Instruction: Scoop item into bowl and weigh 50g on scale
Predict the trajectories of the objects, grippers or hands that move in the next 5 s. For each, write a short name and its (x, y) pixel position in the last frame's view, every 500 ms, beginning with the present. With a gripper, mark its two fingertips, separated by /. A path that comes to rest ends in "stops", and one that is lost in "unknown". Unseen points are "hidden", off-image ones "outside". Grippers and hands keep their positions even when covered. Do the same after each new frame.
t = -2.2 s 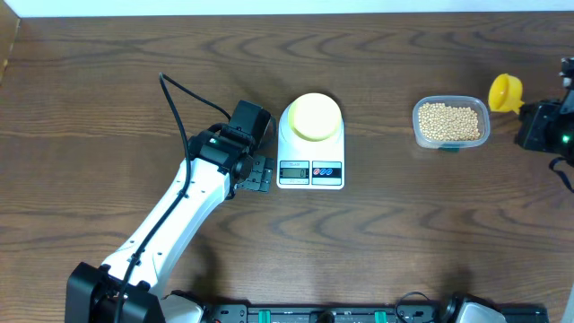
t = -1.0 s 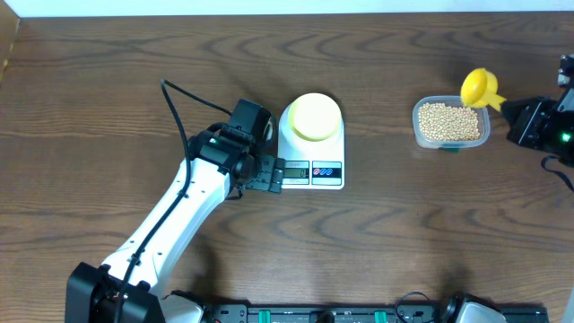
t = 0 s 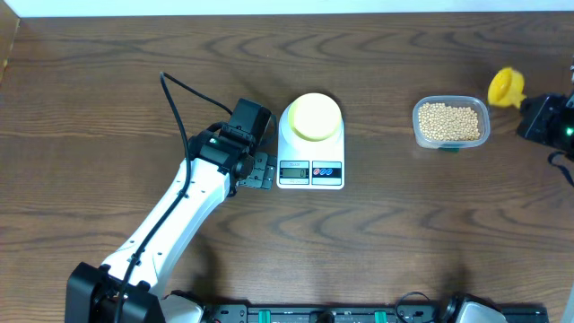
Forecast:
yellow scoop: (508, 89) (515, 70) (500, 73) (494, 82) (490, 92) (488, 97) (487, 99) (486, 100) (483, 100) (486, 100) (488, 100)
robot's left gripper: (220, 163)/(261, 172) (224, 150)/(266, 158) (228, 145)/(270, 153) (278, 164)/(313, 176) (266, 161)/(304, 171) (262, 176)/(301, 186) (251, 172)/(293, 182) (263, 170)/(302, 180) stops
robot's right gripper: (529, 101)/(529, 101) (533, 87)/(533, 87) (523, 88)/(523, 88) (509, 93)/(509, 93) (513, 102)/(513, 102) (512, 106)/(512, 106) (511, 109)/(511, 109) (508, 110)/(508, 110) (507, 111)/(507, 111) (507, 111)/(507, 111) (512, 107)/(512, 107)

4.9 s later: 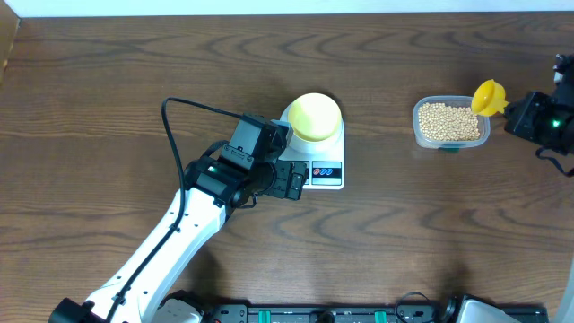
yellow scoop: (490, 100) (482, 103) (472, 115) (465, 119) (459, 119) (454, 121) stops
robot's right gripper: (510, 109)/(510, 109) (497, 108)/(497, 108) (480, 114)/(480, 114) (475, 116)/(475, 116) (464, 119)/(464, 119) (459, 125)/(459, 125) (461, 132)/(461, 132) (461, 131)/(461, 131) (458, 133)/(458, 133) (464, 133)/(464, 133) (470, 132)/(470, 132)

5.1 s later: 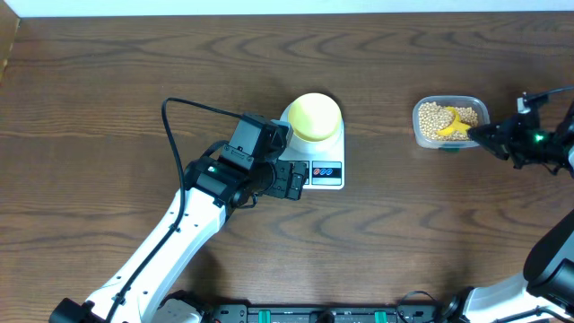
yellow scoop: (452, 123) (459, 127) (459, 123) (450, 115) (431, 111) (407, 103) (376, 96) (345, 91) (328, 95) (330, 98) (327, 105)
robot's right gripper: (472, 133)/(472, 133) (486, 143)/(486, 143) (486, 140)/(486, 140) (487, 133)/(487, 133) (464, 129)/(464, 129) (438, 118)/(438, 118) (410, 99)/(410, 99) (374, 100)/(374, 100) (353, 103)/(353, 103) (357, 104)/(357, 104) (349, 116)/(349, 116)

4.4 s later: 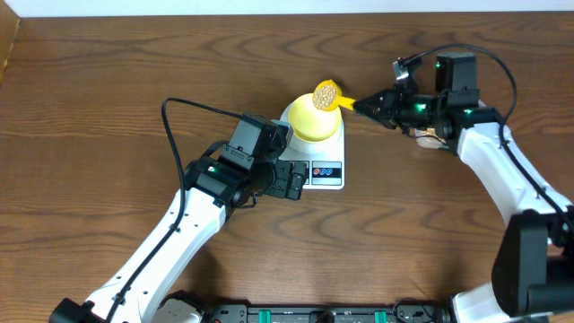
yellow scoop: (330, 97) (328, 104) (326, 108) (328, 104) (329, 103) (326, 102) (323, 101) (321, 94) (319, 86) (324, 95) (410, 90)
robot's right gripper: (357, 106)/(357, 106) (349, 112)/(349, 112) (344, 115)/(344, 115) (347, 112)/(347, 112) (347, 110)/(347, 110) (342, 112)/(342, 112) (339, 112)/(339, 112) (335, 112)/(335, 112) (337, 107)/(337, 107) (342, 110)/(342, 110) (429, 111)/(429, 111)

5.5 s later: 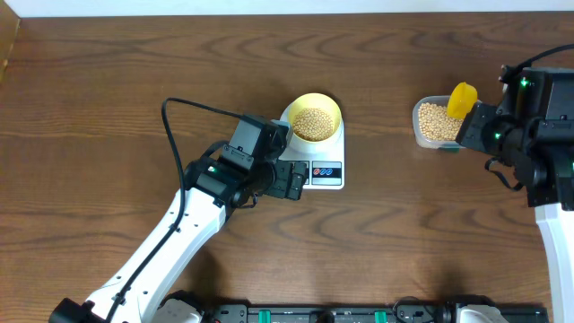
yellow scoop: (463, 102) (477, 93) (497, 100) (502, 106) (483, 107) (467, 114) (459, 122) (452, 120) (447, 121) stops
robot's right gripper: (470, 119)/(470, 119) (486, 106)/(486, 106) (498, 113)/(498, 113) (506, 119)/(506, 119) (487, 112)/(487, 112) (471, 133)/(471, 133) (470, 126)/(470, 126) (456, 123)/(456, 123) (456, 125)/(456, 125) stops

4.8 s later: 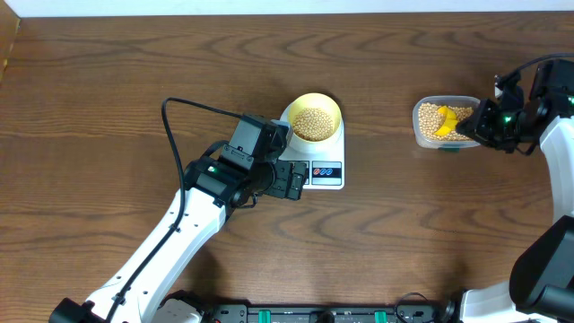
yellow scoop: (447, 122) (446, 122) (445, 122) (444, 122) (447, 115) (453, 111) (447, 109) (435, 105) (423, 102) (381, 99) (347, 93)
robot's right gripper: (460, 127)/(460, 127) (459, 127)/(459, 127) (463, 127)/(463, 127) (461, 132)/(461, 132) (468, 126)/(468, 126) (476, 123)/(476, 123) (481, 125)/(481, 125) (479, 120)/(479, 120) (448, 117)/(448, 117) (405, 113)/(405, 113) (380, 104)/(380, 104)

